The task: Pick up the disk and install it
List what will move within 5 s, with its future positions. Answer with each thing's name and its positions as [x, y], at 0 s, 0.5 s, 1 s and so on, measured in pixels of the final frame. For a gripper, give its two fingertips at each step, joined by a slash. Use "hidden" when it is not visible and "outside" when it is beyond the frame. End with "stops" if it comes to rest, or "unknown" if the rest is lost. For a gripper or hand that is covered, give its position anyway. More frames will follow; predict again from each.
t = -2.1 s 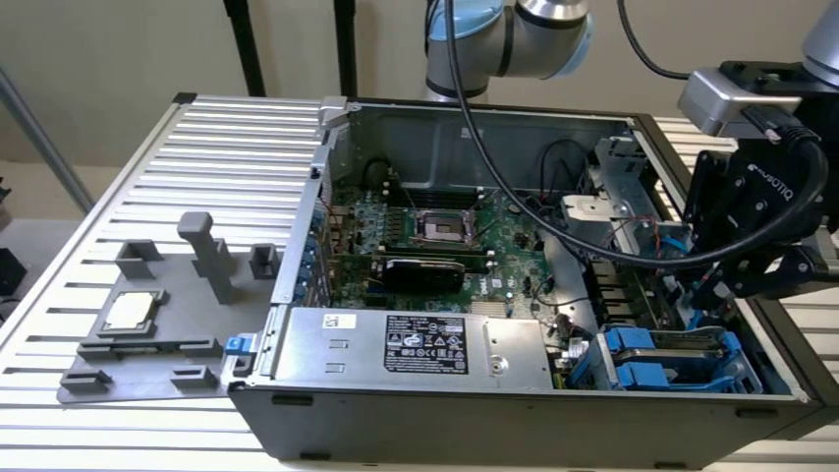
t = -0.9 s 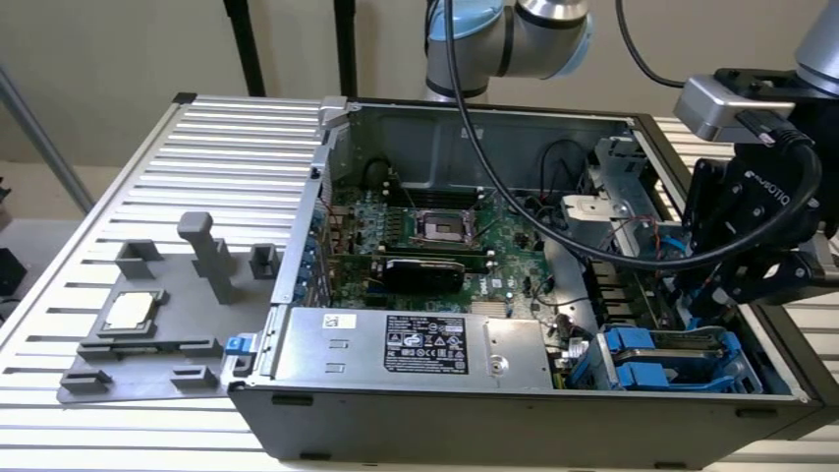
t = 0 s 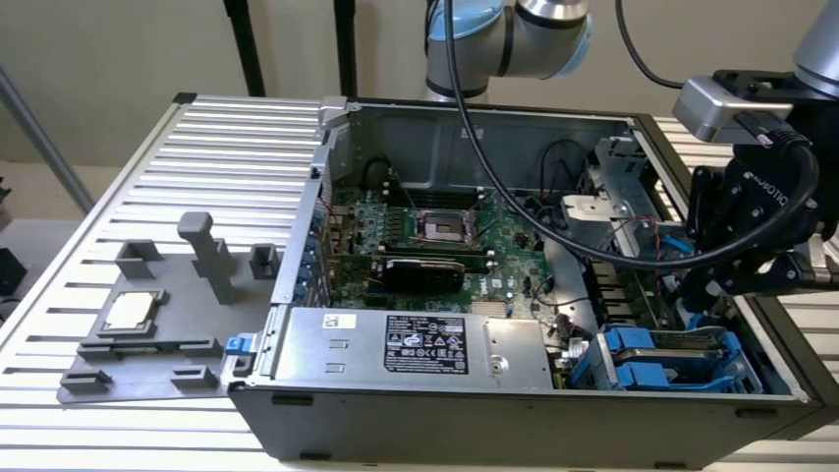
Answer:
black robot gripper: [669, 299]/[676, 311] [668, 301]/[674, 312] [666, 302]/[673, 313] [663, 307]/[670, 318] [661, 312]/[667, 323] [658, 317]/[665, 328] [657, 320]/[663, 330] [657, 320]/[663, 330] [667, 311]/[674, 323] [680, 302]/[687, 314] [696, 297]/[703, 310]

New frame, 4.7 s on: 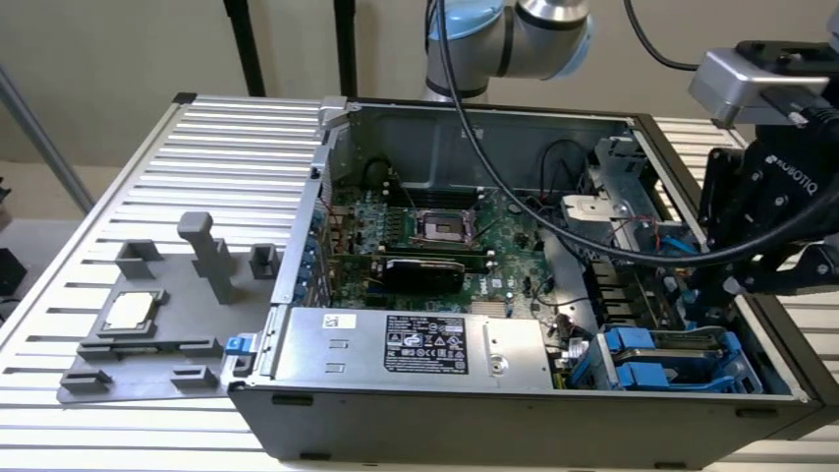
black robot gripper: [686, 299]/[692, 312] [703, 296]/[710, 309] [707, 295]/[714, 309] [701, 296]/[708, 309] [686, 294]/[693, 307] [674, 292]/[681, 305] [665, 292]/[673, 310] [658, 296]/[673, 326] [662, 303]/[680, 337] [685, 308]/[704, 341] [694, 309]/[714, 342]

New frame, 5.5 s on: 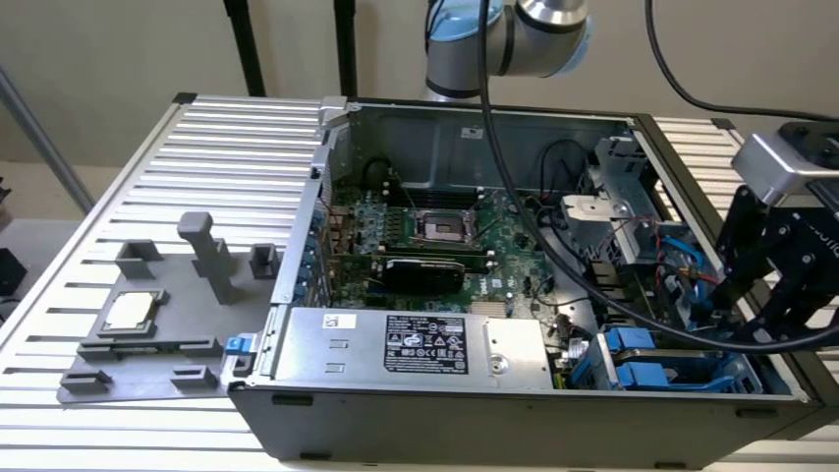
blue data cable: [691, 282] [691, 282] [691, 282] [691, 282] [691, 282] [691, 282] [691, 282] [690, 281] [686, 280] [673, 280] [667, 279]
black robot gripper: [696, 308]/[716, 341] [698, 313]/[712, 337] [700, 317]/[709, 333] [699, 317]/[707, 331] [698, 316]/[705, 328] [697, 316]/[703, 328] [695, 315]/[702, 327] [693, 313]/[699, 325] [685, 311]/[692, 323] [665, 311]/[672, 323] [657, 311]/[663, 323]

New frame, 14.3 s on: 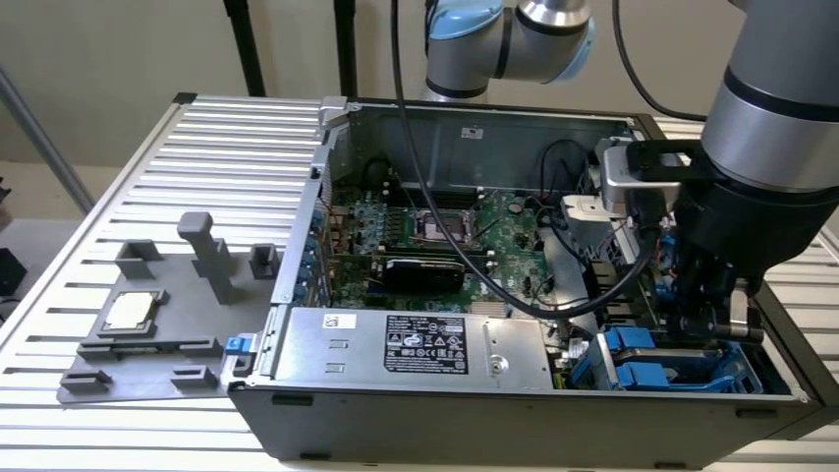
blue data cable: [674, 281] [674, 281] [674, 281] [674, 281] [678, 281] [686, 280] [696, 277] [692, 277] [686, 275] stops
black robot gripper: [661, 317]/[667, 329] [662, 317]/[668, 329] [661, 318]/[668, 330] [660, 319]/[667, 331] [666, 317]/[673, 329] [678, 311]/[685, 323] [693, 302]/[700, 314] [686, 300]/[692, 312] [676, 294]/[684, 311] [667, 285]/[684, 320] [661, 278]/[683, 328]

